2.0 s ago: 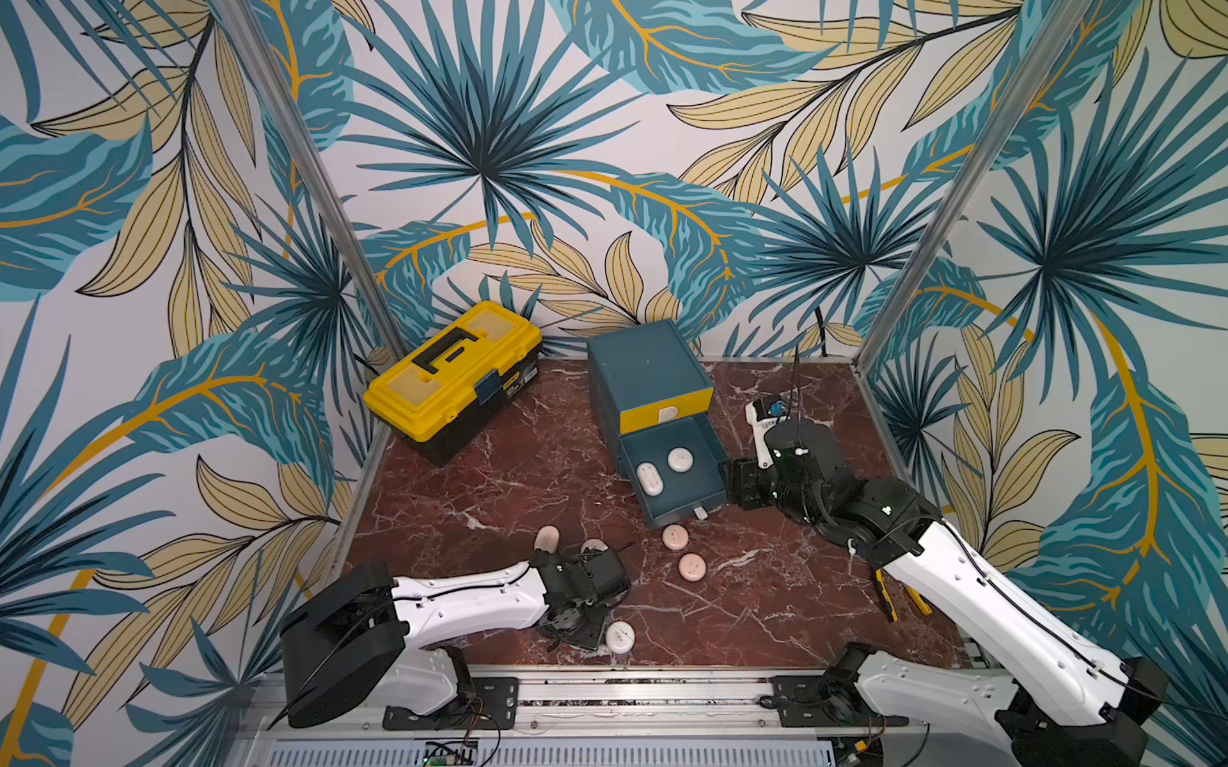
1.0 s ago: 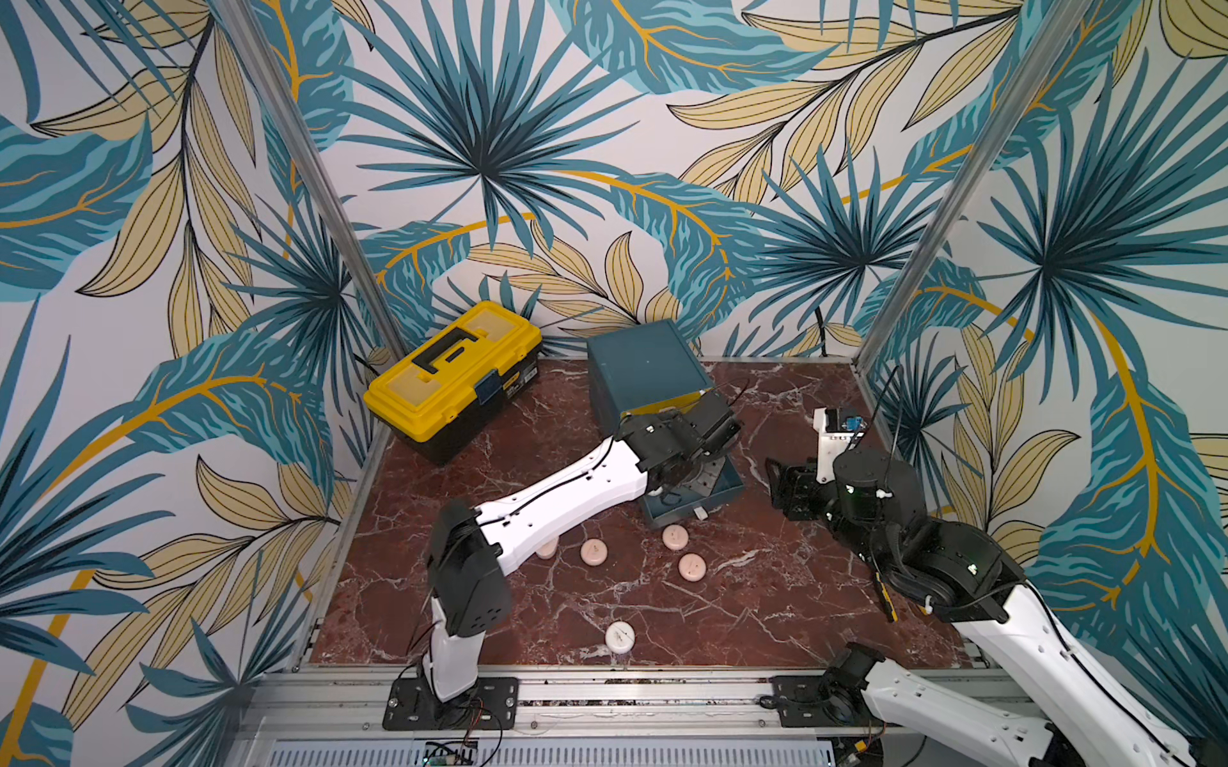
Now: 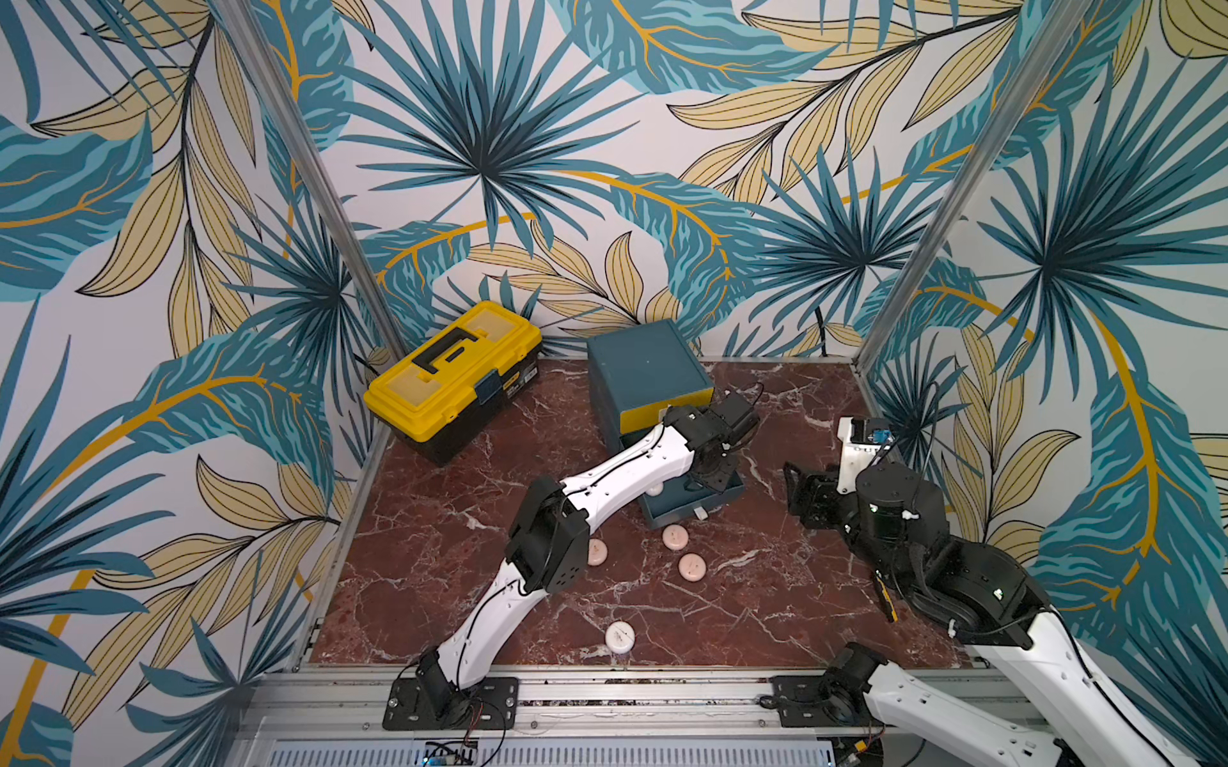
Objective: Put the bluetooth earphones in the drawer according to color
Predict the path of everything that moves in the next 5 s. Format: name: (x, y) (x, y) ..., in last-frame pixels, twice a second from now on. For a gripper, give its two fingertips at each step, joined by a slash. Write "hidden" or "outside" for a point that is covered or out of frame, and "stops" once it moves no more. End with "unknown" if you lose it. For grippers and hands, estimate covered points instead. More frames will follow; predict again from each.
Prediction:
robot's left gripper: (697, 467)/(720, 479) (690, 467)/(719, 482) (689, 411)/(724, 429) (535, 427)/(582, 434) (440, 490)/(490, 483) (433, 502)/(483, 494) (436, 506)/(486, 498) (438, 507)/(487, 500) (439, 508)/(488, 501) (441, 508)/(490, 501) (450, 507)/(498, 500)
robot's right gripper: (785, 464)/(826, 466) (782, 464)/(823, 466) (768, 471)/(808, 469) (668, 550)/(701, 535) (608, 610)/(645, 591) (590, 634)/(629, 614) (599, 645)/(635, 625) (604, 646)/(634, 629) (616, 641)/(641, 625) (622, 582)/(648, 568) (675, 469)/(702, 465)

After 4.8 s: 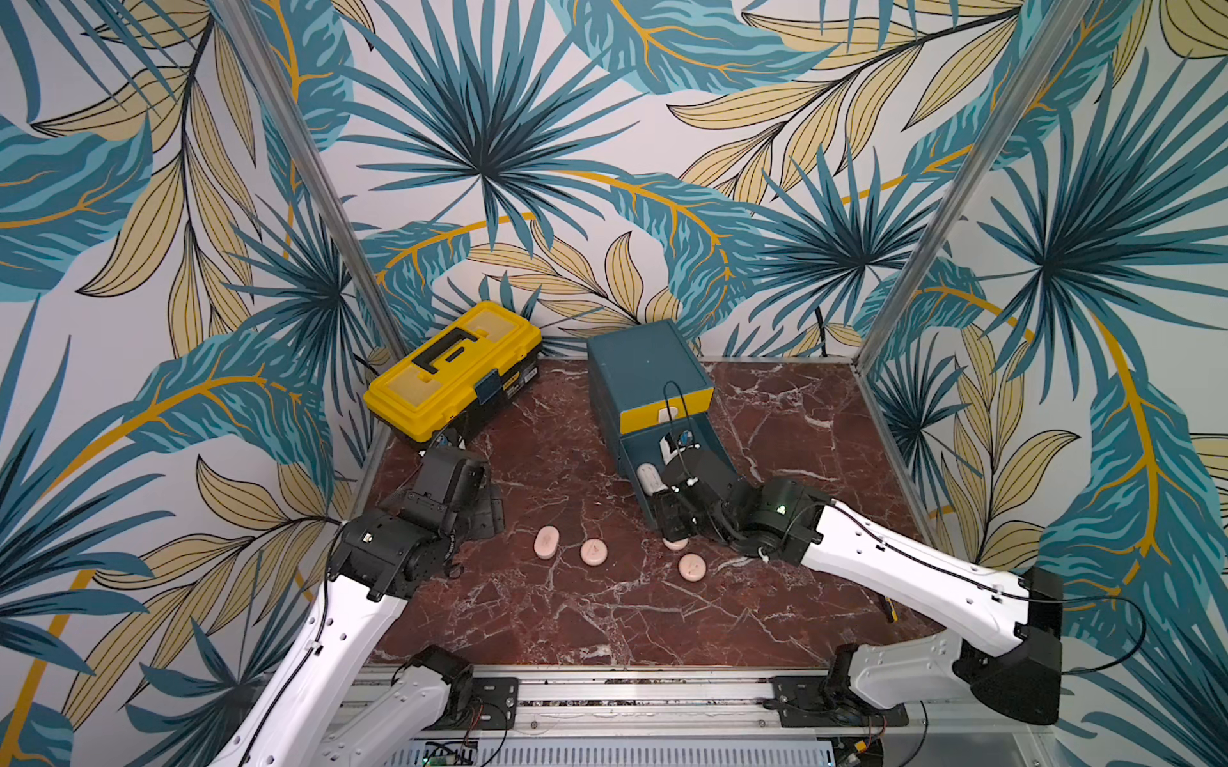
round white earphone case: hidden hidden hidden hidden hidden (700, 468) (700, 468) (700, 468) (694, 455) (683, 434) (677, 422)
teal drawer with pull tab: (679, 474) (679, 474) (679, 474) (679, 474) (679, 474) (679, 474) (679, 474) (679, 474) (673, 461) (664, 440) (654, 417)
robot's left gripper: (445, 506)/(494, 500) (453, 506)/(500, 500) (454, 506)/(501, 500) (454, 505)/(502, 500) (455, 504)/(502, 499) (457, 505)/(504, 500) (578, 397)/(583, 398) (659, 367)/(660, 367) stops
robot's right gripper: (652, 505)/(680, 496) (680, 455)/(706, 452) (682, 453)/(707, 451) (684, 455)/(710, 453) (683, 461)/(711, 459) (686, 451)/(718, 450) (716, 478)/(717, 478) (704, 514)/(705, 515) (690, 514)/(692, 514) (674, 470)/(675, 470) (665, 439)/(666, 440)

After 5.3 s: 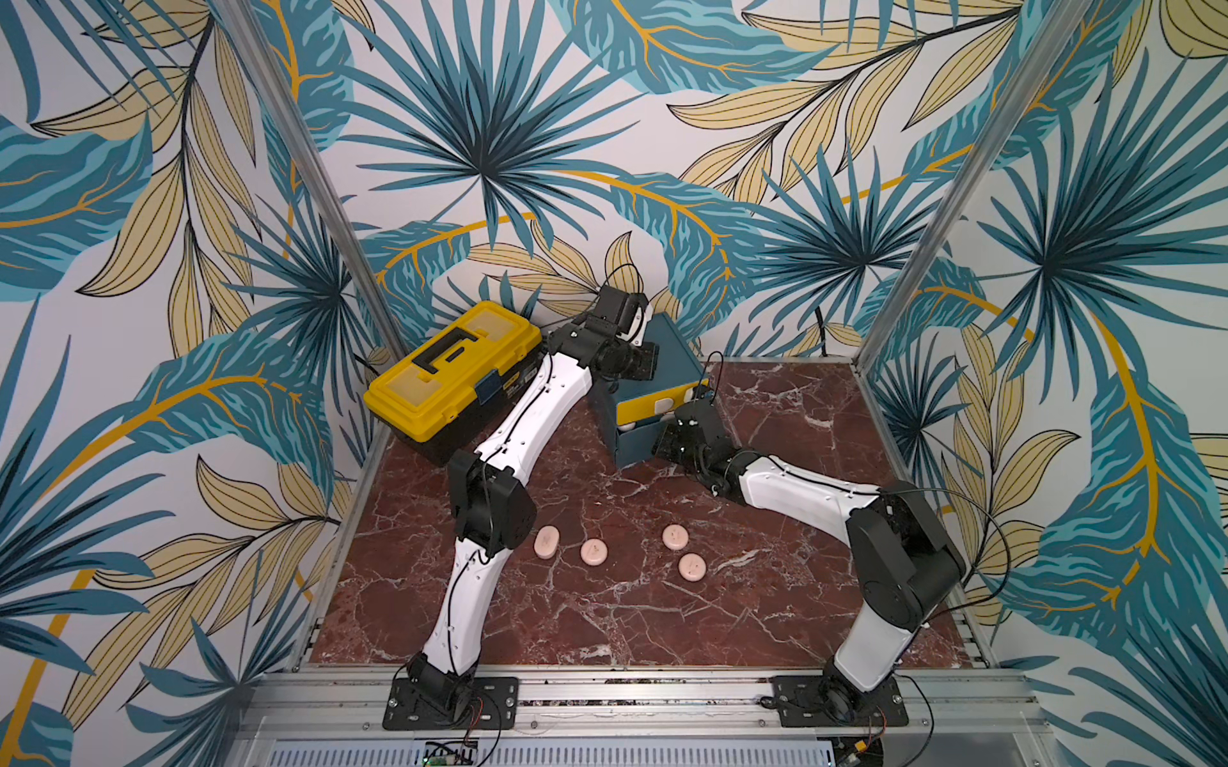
teal drawer with pull tab: (647, 424) (647, 424) (647, 424) (647, 424) (647, 424) (647, 424) (647, 424) (655, 440) (663, 457) (668, 470) (668, 475)
robot's right gripper: (661, 433)/(663, 434) (657, 424)/(659, 425) (665, 442)/(679, 452) (664, 453)/(670, 466) (661, 446)/(665, 460) (656, 443)/(659, 453) (657, 446)/(658, 451) (664, 459)/(665, 461) (681, 491)/(682, 493) (687, 504)/(688, 506) (684, 512)/(685, 514)

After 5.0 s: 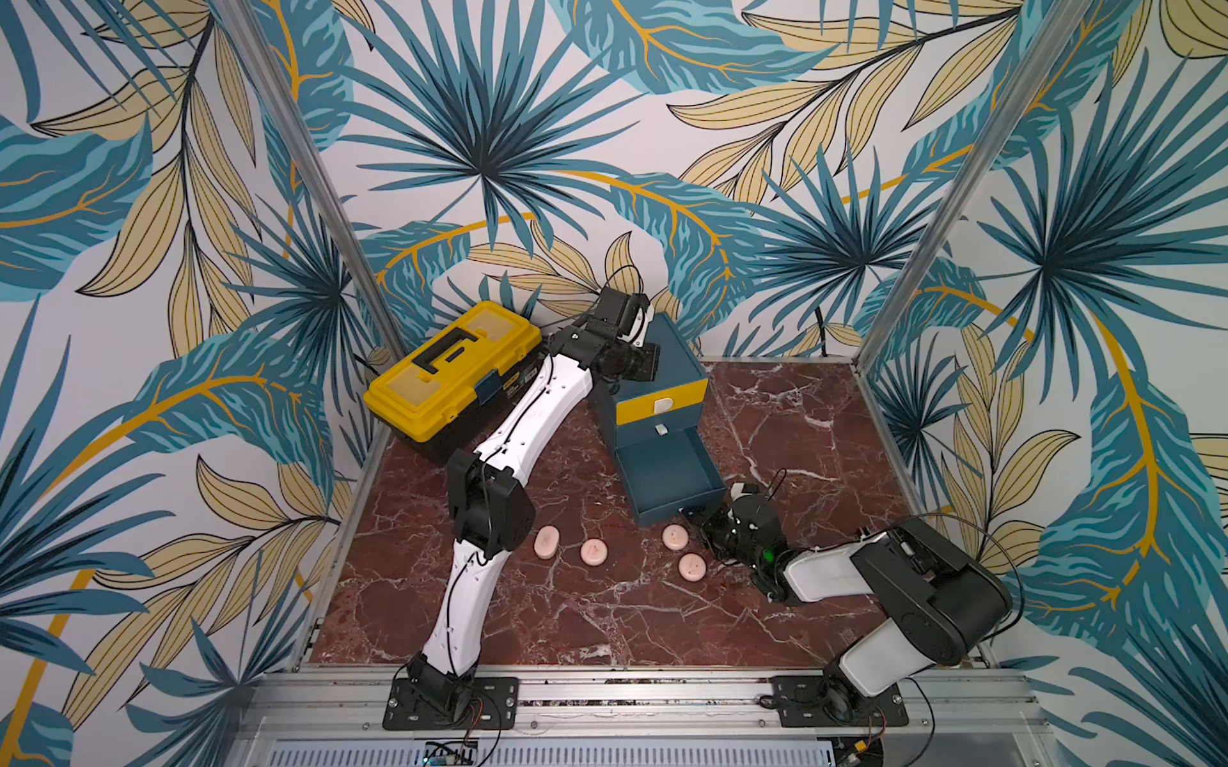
robot's left gripper: (650, 367)/(651, 368) (650, 368)/(651, 368) (643, 369)/(661, 371) (601, 347)/(643, 352) (508, 399)/(557, 401) (481, 434)/(531, 434) stops
robot's right gripper: (684, 512)/(685, 514) (695, 516)/(707, 531) (715, 517)/(735, 530) (688, 554)/(727, 556) (678, 561)/(718, 556) (678, 570)/(713, 564) (675, 571)/(703, 566) (680, 553)/(706, 550) (648, 482)/(674, 482) (634, 474)/(658, 474) (627, 465)/(651, 466)

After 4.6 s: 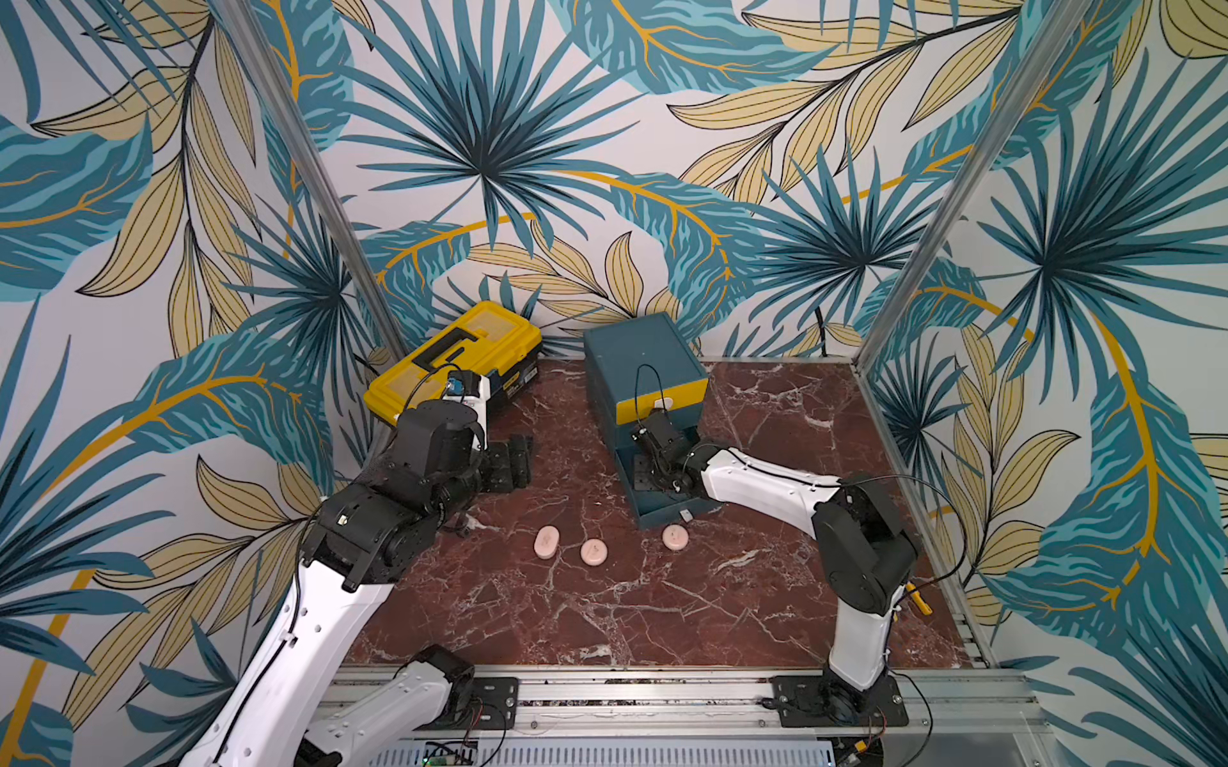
robot's right gripper: (634, 471)/(658, 471) (627, 467)/(650, 468) (625, 468)/(652, 469) (648, 456)/(679, 457) (660, 536)/(698, 533) (665, 555)/(702, 546) (662, 550)/(699, 540) (658, 547)/(690, 538) (660, 543)/(685, 536) (665, 536)/(690, 531) (672, 477)/(698, 475)

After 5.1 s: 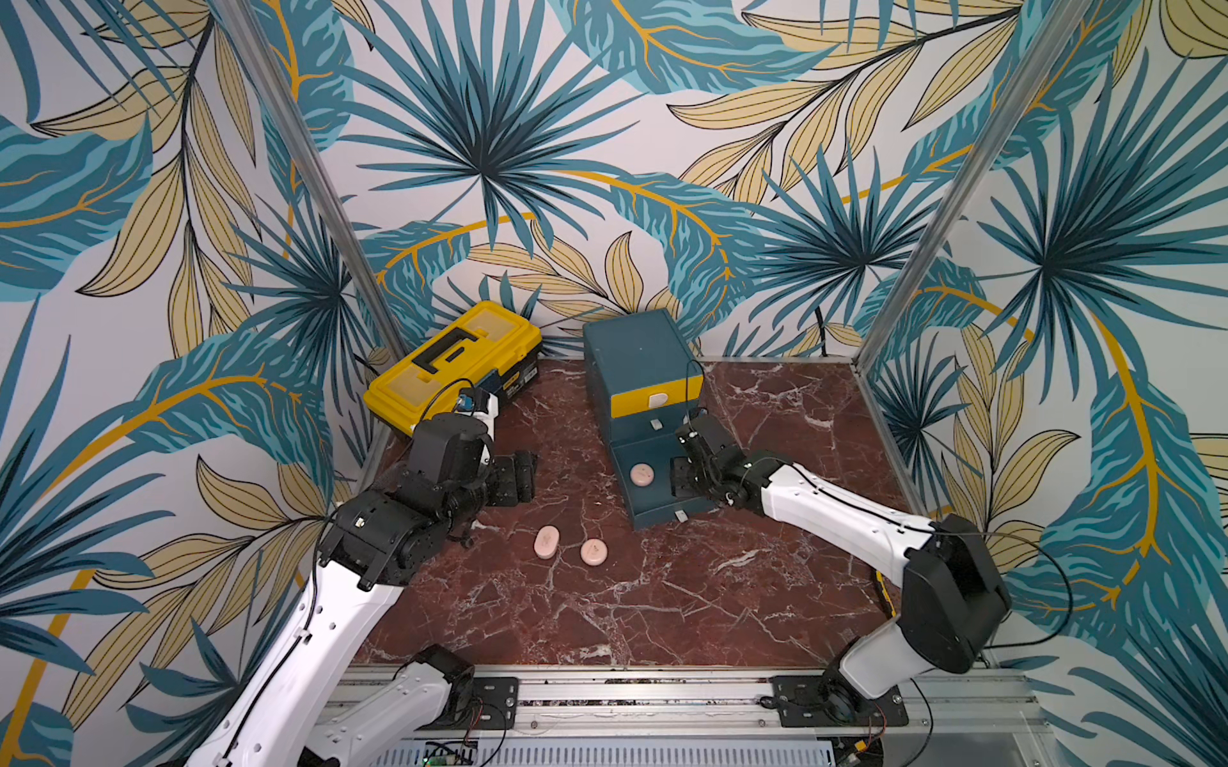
oval pink earphone case: (547, 543) (547, 543) (547, 543) (547, 543) (547, 543) (547, 543) (547, 543) (548, 541) (551, 535) hidden (649, 485)
robot's left gripper: (487, 459)/(535, 458) (488, 459)/(536, 459) (487, 459)/(535, 459) (486, 463)/(534, 463) (522, 532)/(567, 534) (520, 538)/(563, 543) (533, 538)/(563, 542) (538, 539)/(558, 542) (560, 506)/(581, 511) (629, 461)/(649, 467) (645, 475)/(664, 482)
robot's right gripper: (671, 474)/(696, 472) (660, 464)/(684, 464) (660, 467)/(685, 466) (665, 462)/(693, 461) (711, 434)/(745, 436) (724, 446)/(759, 449) (725, 447)/(760, 449) (725, 447)/(760, 450) (729, 448)/(764, 450) (738, 449)/(773, 452) (743, 454)/(778, 456)

